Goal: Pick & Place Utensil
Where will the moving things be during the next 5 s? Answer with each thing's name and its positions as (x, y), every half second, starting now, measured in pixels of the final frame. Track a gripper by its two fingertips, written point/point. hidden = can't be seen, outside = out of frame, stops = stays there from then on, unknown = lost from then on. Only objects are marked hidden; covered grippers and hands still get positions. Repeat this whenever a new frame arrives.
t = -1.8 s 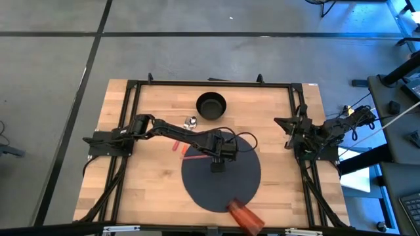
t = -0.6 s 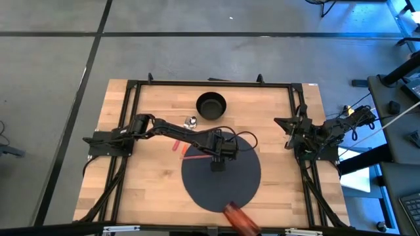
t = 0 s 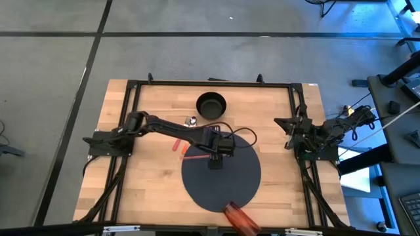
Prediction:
robot's left gripper: (219, 143)/(220, 153) (209, 159)/(208, 169) (197, 159)/(197, 161) (183, 127)/(183, 127) (182, 123)/(182, 123) (182, 124)/(182, 124) (182, 121)/(182, 122) stops
robot's right gripper: (273, 120)/(274, 120) (271, 128)/(271, 127) (252, 142)/(252, 142) (249, 170)/(249, 170) (260, 232)/(260, 232) outside outside outside (251, 231)/(251, 220) outside/(261, 235) outside/(264, 229)

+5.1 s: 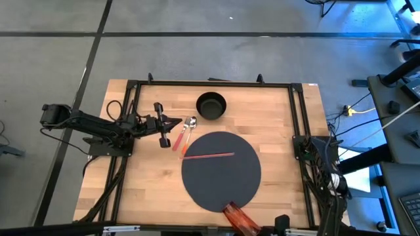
red translucent cup: (241, 220) (241, 220) (241, 220) (241, 220) (241, 220) (243, 218) (241, 225) (235, 192) (236, 163) (257, 147) (260, 145)
robot's right gripper: outside/(264, 228) (260, 235)/(260, 225) (258, 235)/(259, 224) (255, 231)/(256, 221) (252, 225)/(253, 215) (255, 212)/(255, 212) (254, 219)/(255, 219) (243, 193)/(243, 193) (250, 155)/(250, 154) (264, 141)/(265, 141) (267, 140)/(267, 139)

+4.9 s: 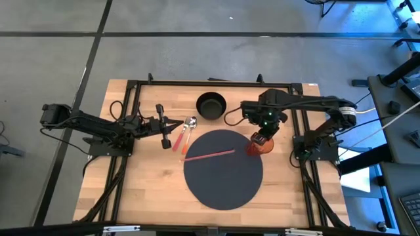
robot's right gripper: (266, 140)/(267, 139) (265, 140)/(266, 139) (263, 139)/(264, 138) (262, 141)/(266, 136) (258, 137)/(262, 131) (243, 136)/(244, 128) (259, 168)/(258, 166) (274, 149)/(274, 149) (270, 146)/(270, 146) (269, 142)/(269, 142) (281, 135)/(281, 134)

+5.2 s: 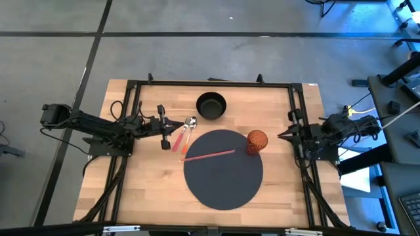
robot's left gripper: (184, 123)/(184, 123) (184, 123)/(184, 124) (184, 123)/(184, 124) (184, 124)/(184, 124) (184, 123)/(184, 123) (197, 126)/(197, 126) (208, 140)/(209, 145) (221, 148)/(222, 156) (220, 144)/(221, 152) (224, 145)/(224, 154) (221, 151)/(221, 160)

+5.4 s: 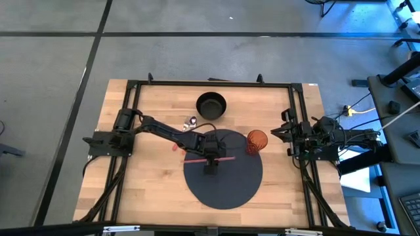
pink straw: (209, 160) (209, 159) (209, 158) (209, 157) (210, 157) (218, 157) (228, 158) (242, 146) (258, 139) (263, 139) (264, 140)
robot's left gripper: (220, 153)/(219, 162) (220, 154)/(219, 162) (220, 155)/(219, 160) (220, 157)/(220, 158) (220, 157)/(220, 157) (222, 156)/(222, 156) (231, 156)/(231, 156) (246, 154)/(246, 154) (260, 138)/(260, 138) (265, 137)/(265, 137) (266, 137)/(266, 137)

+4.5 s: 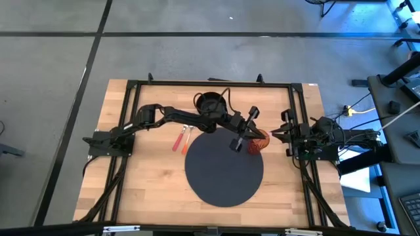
robot's left gripper: (265, 137)/(265, 137) (266, 137)/(266, 137) (266, 139)/(266, 140) (266, 133)/(263, 139) (223, 152)/(220, 153) (192, 134)/(192, 134) (151, 112)/(151, 112) (159, 119)/(159, 119) (163, 123)/(163, 123) (164, 127)/(164, 127) (163, 120)/(163, 120)

